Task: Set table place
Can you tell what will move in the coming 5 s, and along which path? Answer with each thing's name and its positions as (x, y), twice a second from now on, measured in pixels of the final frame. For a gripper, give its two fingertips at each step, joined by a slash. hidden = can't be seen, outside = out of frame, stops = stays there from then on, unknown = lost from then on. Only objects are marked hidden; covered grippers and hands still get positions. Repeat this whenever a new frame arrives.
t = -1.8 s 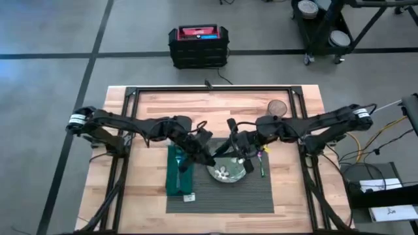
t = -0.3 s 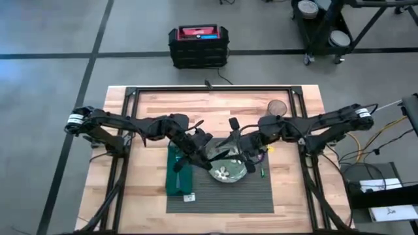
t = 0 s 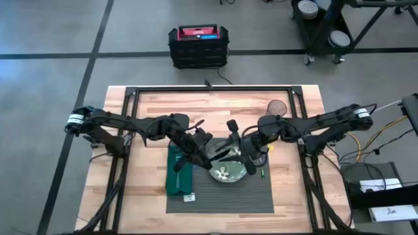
gray ribbed placemat: (219, 175) (219, 175) (219, 175) (219, 175) (219, 175) (219, 175) (225, 178) (231, 180) (235, 182) stops
green floral plate: (227, 162) (227, 162) (227, 162) (227, 162) (227, 162) (227, 162) (231, 164) (234, 165) stops
dark green napkin: (180, 170) (180, 170) (180, 170) (180, 170) (180, 170) (180, 170) (185, 178) (189, 185) (193, 191) stops
blue metallic fork: (178, 172) (178, 172) (178, 172) (178, 172) (178, 172) (178, 172) (183, 179) (189, 186) (193, 191) stops
blue metallic knife: (221, 155) (221, 156) (223, 155) (223, 154) (240, 162) (252, 168) (257, 167) (262, 166) (266, 164) stops
iridescent purple spoon: (261, 163) (261, 163) (261, 163) (261, 163) (261, 163) (261, 163) (264, 161) (267, 159) stops
left gripper: (210, 170)/(212, 168) (209, 171)/(212, 168) (210, 166)/(216, 161) (203, 151)/(206, 144) (194, 162)/(195, 155) (195, 166)/(196, 161) (196, 168)/(198, 163) (197, 170)/(199, 165) stops
right gripper: (216, 151)/(219, 161) (215, 159)/(216, 161) (218, 158)/(219, 160) (221, 152)/(222, 154) (238, 153)/(239, 156) (251, 158)/(253, 161) (254, 158)/(257, 160) (258, 157)/(260, 160) (260, 157)/(263, 159) (259, 156)/(263, 158) (261, 158)/(265, 161)

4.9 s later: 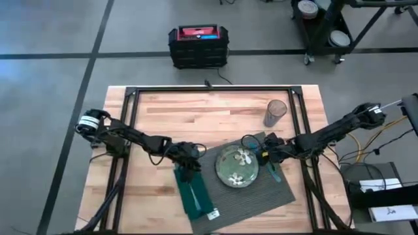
gray ribbed placemat: (235, 182) (235, 182) (234, 182) (232, 182) (230, 182) (228, 182) stops
dark green napkin: (193, 191) (193, 191) (192, 190) (190, 190) (188, 188) (186, 187) (185, 186) stops
blue metallic fork: (193, 191) (193, 191) (192, 191) (190, 190) (188, 188) (186, 187) (184, 186) stops
blue metallic knife: (266, 163) (264, 162) (263, 162) (263, 164) (262, 165) (261, 166) (260, 165) stops
right gripper: (260, 157)/(265, 159) (265, 165)/(269, 170) (268, 171)/(271, 176) (267, 171)/(270, 176) (266, 172)/(268, 176) (265, 173)/(267, 177) (263, 173)/(266, 177) (261, 171)/(264, 175) (256, 164)/(260, 167) stops

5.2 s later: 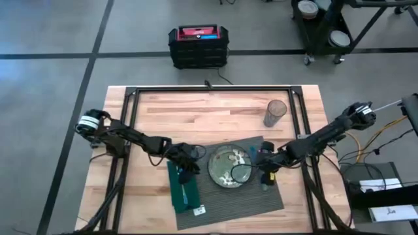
gray ribbed placemat: (226, 181) (226, 181) (226, 181) (226, 181) (226, 181) (224, 181) (218, 182) (213, 184) stops
green floral plate: (230, 166) (230, 166) (230, 166) (230, 166) (230, 166) (229, 167) (225, 169) (221, 170) stops
dark green napkin: (184, 185) (184, 185) (184, 185) (184, 185) (184, 185) (182, 183) (177, 179) (172, 178) stops
blue metallic fork: (183, 185) (183, 185) (183, 185) (183, 185) (183, 185) (181, 183) (176, 181) (171, 182) stops
blue metallic knife: (258, 168) (257, 165) (257, 165) (257, 165) (257, 164) (257, 167) (253, 174) (250, 178) stops
iridescent purple spoon: (263, 161) (263, 161) (263, 161) (263, 161) (263, 161) (263, 164) (259, 169) (256, 173) stops
left gripper: (198, 174)/(200, 170) (198, 174)/(200, 170) (188, 191)/(190, 185) (178, 207)/(180, 200) (175, 221)/(178, 214) (175, 218)/(177, 215) (168, 215)/(169, 213) (162, 216)/(164, 213) stops
right gripper: (255, 163)/(259, 164) (261, 178)/(265, 182) (263, 179)/(267, 184) (265, 180)/(269, 186) (266, 181)/(269, 188) (264, 188)/(266, 192) (259, 196)/(262, 200) (253, 193)/(256, 197) (248, 184)/(252, 189) (245, 177)/(250, 180) (244, 175)/(249, 177)

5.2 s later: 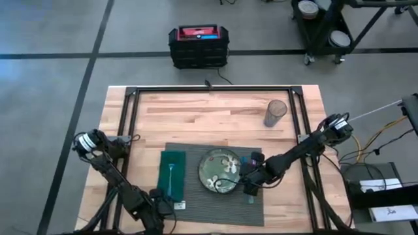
right gripper: (244, 175)/(248, 177) (245, 184)/(250, 186) (244, 183)/(249, 185) (242, 180)/(248, 181) (242, 178)/(248, 180) (242, 177)/(247, 179) (240, 177)/(245, 179) (239, 176)/(244, 179) (239, 177)/(245, 180) (240, 178)/(246, 181) (251, 210)/(255, 213)

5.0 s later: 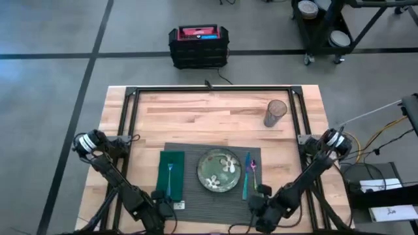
translucent gray cup: (275, 114) (275, 114) (275, 114) (275, 114) hidden hidden hidden hidden hidden (253, 132) (253, 132)
left gripper: (161, 216)/(163, 213) (163, 217)/(165, 215) (162, 218)/(163, 215) (158, 219)/(161, 216) (167, 213)/(171, 207) (171, 211)/(175, 205) (172, 211)/(176, 204) (173, 209)/(177, 202) (173, 209)/(177, 202) (173, 209)/(177, 202) (161, 215)/(164, 211)
right gripper: (251, 210)/(255, 213) (251, 206)/(253, 209) (251, 208)/(254, 211) (253, 192)/(256, 198) (261, 124)/(271, 135) (264, 108)/(276, 119) (261, 112)/(274, 121) (244, 132)/(259, 137) (246, 129)/(261, 135) (247, 126)/(263, 133) (251, 202)/(256, 206)

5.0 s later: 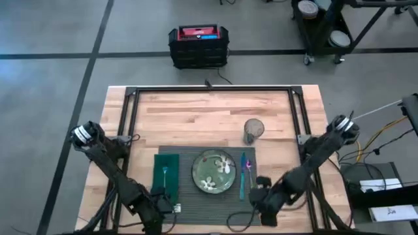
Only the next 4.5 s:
left gripper: (161, 215)/(164, 211) (160, 215)/(162, 211) (159, 214)/(161, 211) (163, 205)/(165, 201) (168, 187)/(169, 182) (166, 162)/(167, 159) (165, 142)/(165, 140) (165, 140)/(165, 138) stops
right gripper: (251, 202)/(256, 206) (248, 206)/(251, 210) (245, 210)/(248, 213) (242, 195)/(245, 199) (240, 172)/(243, 177) (251, 155)/(252, 158) (259, 142)/(259, 144) (261, 141)/(261, 143) stops

